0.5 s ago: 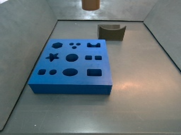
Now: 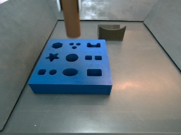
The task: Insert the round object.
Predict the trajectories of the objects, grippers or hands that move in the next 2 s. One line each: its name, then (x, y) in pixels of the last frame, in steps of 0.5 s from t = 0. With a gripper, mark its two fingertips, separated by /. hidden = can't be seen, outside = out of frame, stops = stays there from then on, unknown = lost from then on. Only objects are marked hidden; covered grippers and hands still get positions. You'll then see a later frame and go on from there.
brown cylinder: (72, 16) (65, 34) (68, 41) (70, 48) (71, 52)
gripper: (61, 12)/(80, 11) (55, 32)/(72, 32) (59, 39)/(75, 39) (62, 46)/(77, 47) (63, 50)/(77, 51)

